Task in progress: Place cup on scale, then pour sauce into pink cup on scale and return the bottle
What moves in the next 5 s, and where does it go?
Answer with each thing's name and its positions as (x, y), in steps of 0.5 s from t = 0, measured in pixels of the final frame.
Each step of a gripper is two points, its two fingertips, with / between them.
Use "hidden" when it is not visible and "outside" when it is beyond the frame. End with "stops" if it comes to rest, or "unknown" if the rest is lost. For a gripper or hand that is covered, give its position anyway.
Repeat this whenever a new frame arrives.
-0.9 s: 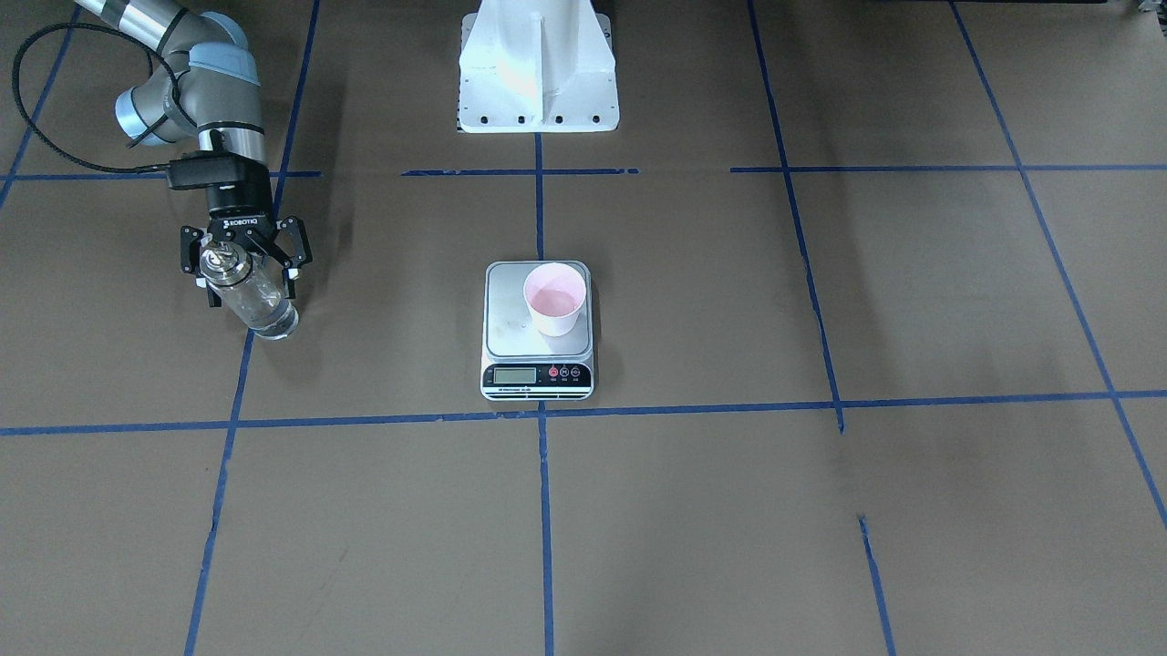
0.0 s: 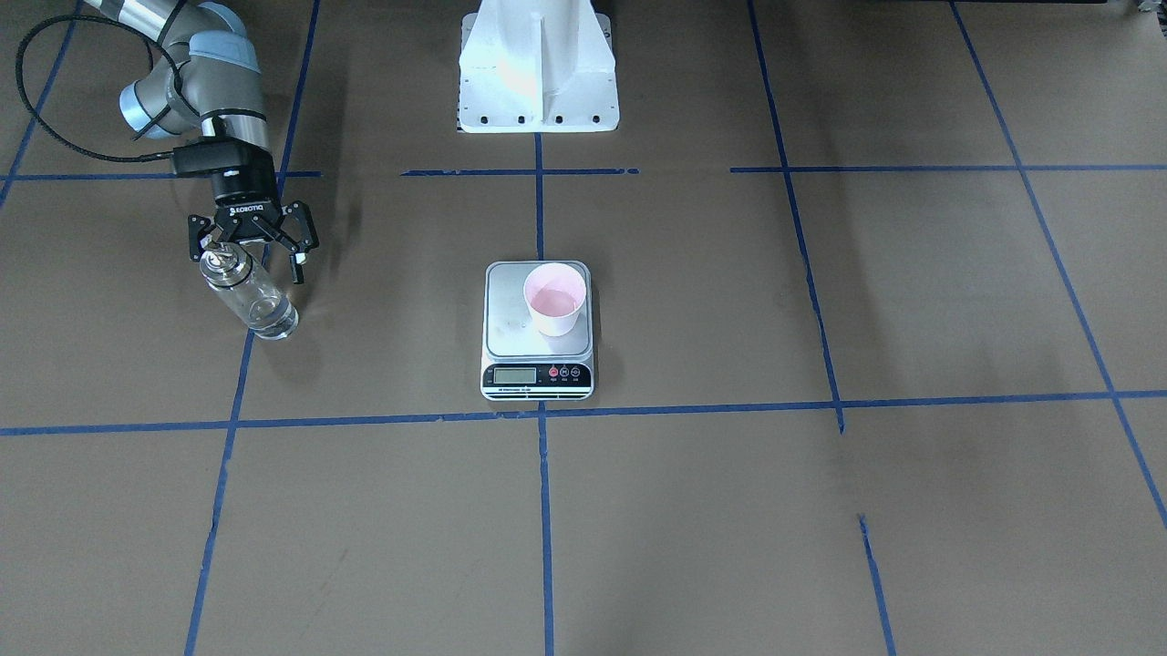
black two-finger gripper: (217, 288)/(299, 279) (187, 285)/(269, 271) (158, 282)/(238, 263) outside outside outside outside outside outside outside outside

